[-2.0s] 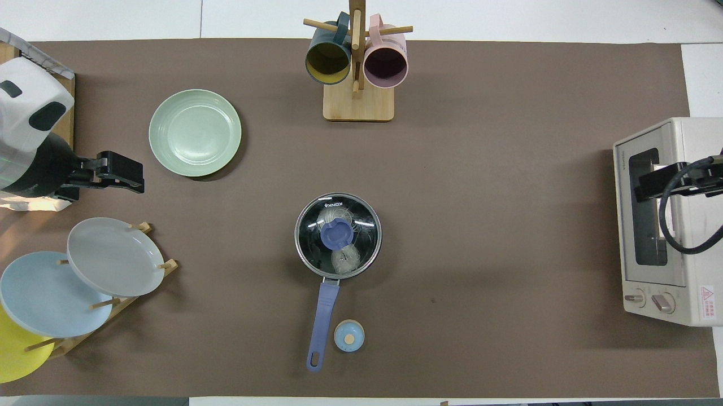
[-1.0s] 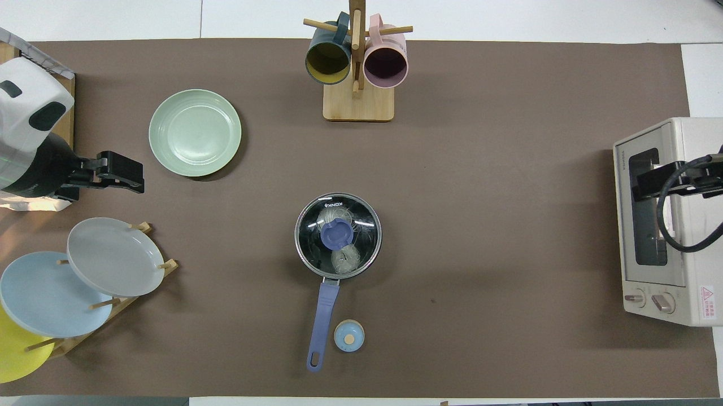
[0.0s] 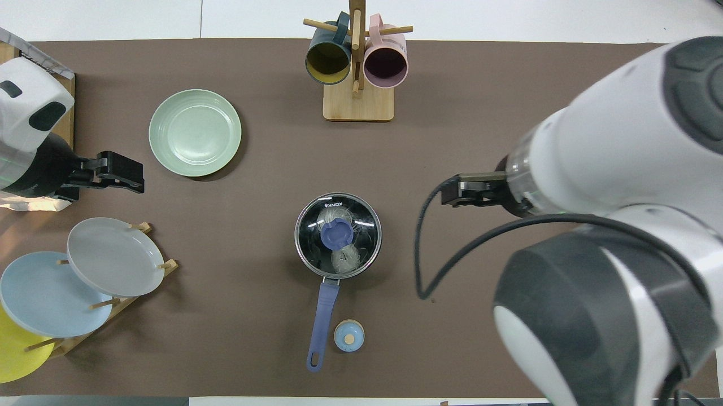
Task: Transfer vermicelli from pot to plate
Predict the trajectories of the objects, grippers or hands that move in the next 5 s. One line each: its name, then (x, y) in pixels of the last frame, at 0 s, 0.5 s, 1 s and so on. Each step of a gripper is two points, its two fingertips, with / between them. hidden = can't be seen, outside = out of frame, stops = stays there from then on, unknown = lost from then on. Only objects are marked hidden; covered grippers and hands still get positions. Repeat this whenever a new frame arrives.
robot's right gripper: (522, 200)/(459, 199) (375, 210)/(319, 203) (359, 230)/(310, 225) (368, 247)/(321, 245) (363, 248)/(317, 248) (362, 239)/(316, 239) (361, 233)/(316, 232) (358, 236)/(315, 235) (355, 235)/(319, 234) (351, 231)/(319, 230) (373, 209)/(337, 210)

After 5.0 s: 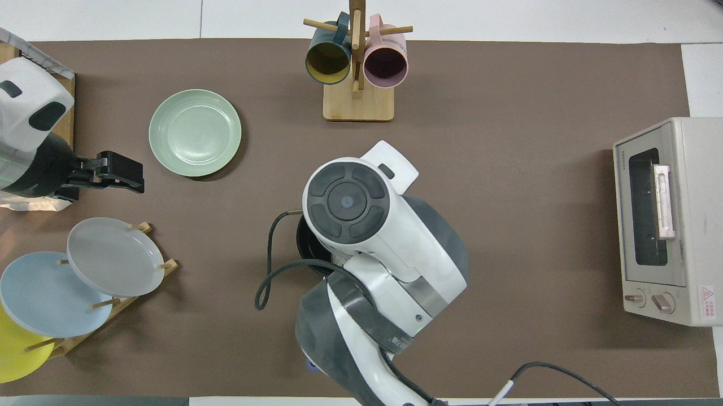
glass lid with blue knob: hidden (469, 162) (524, 160) (550, 172) (542, 190) (537, 198) stops
white vermicelli bundle: hidden (340, 238) (340, 238) (340, 238) (340, 238) (340, 238) (340, 238) (341, 238) (323, 227) (262, 185) (192, 146)
robot's left gripper: (136, 184)/(74, 191) (136, 184)/(74, 191) (161, 188)/(99, 192) (296, 222)/(242, 223) (356, 237)/(311, 237) (359, 232)/(317, 232) (362, 236)/(322, 234) (346, 230)/(332, 230) (324, 213)/(317, 214) (256, 172)/(248, 174) (173, 133)/(166, 134)
robot's right gripper: (372, 209)/(337, 210) (471, 164)/(433, 169) (555, 148)/(519, 156) (577, 163)/(546, 170) (560, 183)/(532, 188) (556, 192)/(528, 197) (560, 194)/(523, 200) (577, 183)/(535, 191) (627, 177)/(576, 185) (675, 183)/(616, 190) (699, 203)/(636, 207)

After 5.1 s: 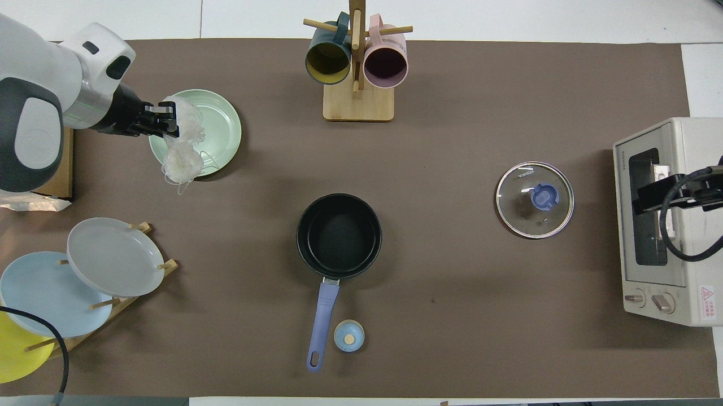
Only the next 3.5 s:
robot's left gripper: (172, 129)/(165, 130) (181, 130)/(175, 130) (185, 127)/(172, 127) (186, 120)/(145, 120) (135, 141)/(83, 140) (114, 191)/(55, 194) (114, 196)/(51, 200) (108, 193)/(44, 195)
robot's right gripper: (702, 203)/(638, 207) (707, 204)/(644, 207) (708, 198)/(644, 200) (709, 189)/(645, 191) stops

